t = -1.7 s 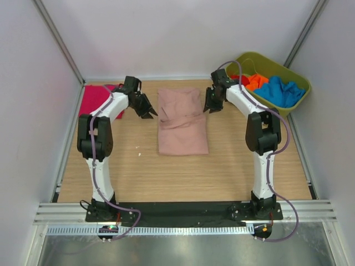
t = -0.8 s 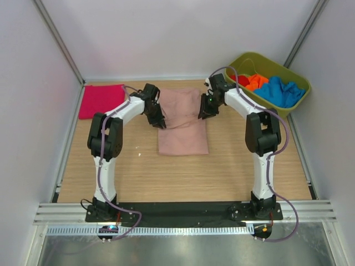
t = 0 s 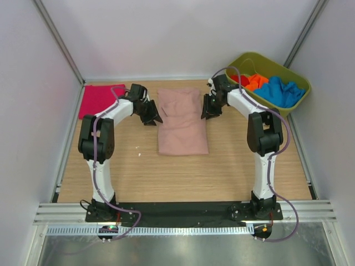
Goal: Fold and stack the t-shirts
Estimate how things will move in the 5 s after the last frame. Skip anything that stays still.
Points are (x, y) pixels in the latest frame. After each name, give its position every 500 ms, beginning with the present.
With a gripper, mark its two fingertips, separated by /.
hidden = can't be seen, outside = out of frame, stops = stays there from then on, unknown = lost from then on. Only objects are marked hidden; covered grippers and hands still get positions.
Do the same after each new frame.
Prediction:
pink printed t-shirt: (181, 122) (181, 122) (181, 122) (181, 122) (181, 122) (181, 122) (181, 122) (181, 123) (184, 129) (186, 133) (186, 132)
robot's left gripper: (157, 124)/(162, 122) (160, 121)/(161, 121) (153, 113)/(159, 111) (164, 146)/(167, 144) (158, 146)/(163, 144) (156, 158)/(161, 156) (154, 158)/(161, 155) (158, 158)/(162, 156) (159, 157)/(159, 157) (158, 162)/(158, 162) (159, 145)/(159, 145)
robot's right gripper: (201, 118)/(206, 119) (202, 123)/(206, 123) (201, 126)/(204, 127) (195, 144)/(195, 144) (196, 149)/(196, 149) (201, 153)/(202, 153) (207, 152)/(212, 154) (204, 154)/(210, 157) (205, 156)/(205, 156) (213, 168)/(213, 168) (215, 153)/(215, 153)

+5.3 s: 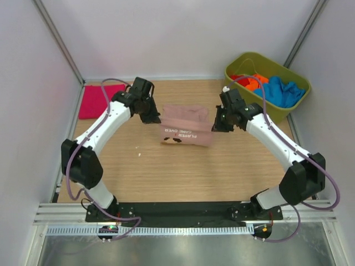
pink printed t-shirt: (186, 125) (186, 118) (186, 112) (186, 111) (186, 115) (184, 119) stops
robot's left gripper: (160, 122)/(160, 122) (166, 98)/(166, 98) (167, 92)/(170, 88) (162, 95)/(166, 92) (161, 119)/(164, 118) (161, 128)/(161, 128) (158, 113)/(162, 110) (170, 104)/(173, 102) (159, 99)/(163, 96) (171, 112)/(175, 110) (161, 123)/(166, 121)
robot's right gripper: (214, 130)/(214, 130) (213, 108)/(213, 108) (208, 102)/(212, 103) (204, 110)/(209, 111) (200, 134)/(208, 136) (204, 138)/(205, 138) (206, 137)/(209, 138) (191, 118)/(192, 119) (190, 119)/(191, 120) (195, 129)/(196, 130) (198, 127)/(200, 128)

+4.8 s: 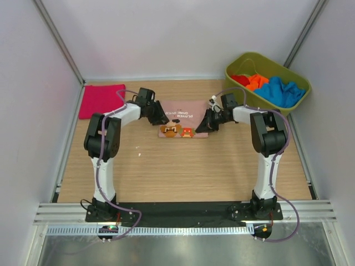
pink printed t-shirt: (184, 119) (184, 119) (184, 119) (184, 119) (184, 119) (184, 119) (183, 120) (176, 120) (147, 112) (123, 102) (112, 93)
robot's left gripper: (164, 123)/(168, 121) (159, 120)/(164, 117) (156, 120)/(162, 117) (153, 116)/(162, 113) (156, 114)/(163, 111) (159, 112)/(165, 110) (165, 113)/(166, 113) (156, 114)/(156, 114) (133, 99)/(133, 99) (110, 84)/(110, 84) (96, 76)/(96, 76)
robot's right gripper: (197, 131)/(197, 132) (202, 107)/(204, 108) (204, 106)/(206, 107) (209, 100)/(213, 102) (212, 105)/(216, 106) (212, 105)/(216, 106) (212, 105)/(217, 106) (213, 104)/(218, 105) (214, 105)/(218, 106) (213, 106)/(217, 107) (211, 103)/(216, 104)

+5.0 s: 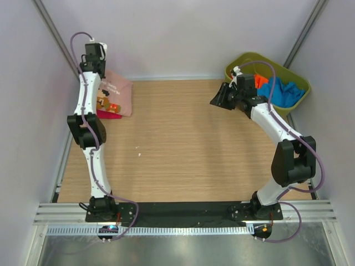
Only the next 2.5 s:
robot's left gripper: (96, 76)/(96, 76) (85, 89)/(94, 90) (106, 96)/(117, 95) (151, 99)/(169, 101) (145, 125)/(162, 128) (141, 128)/(159, 130)
robot's right gripper: (211, 103)/(216, 104) (210, 109)/(215, 110) (208, 110)/(216, 112) (215, 107)/(232, 112) (220, 125)/(236, 130) (222, 124)/(239, 128)

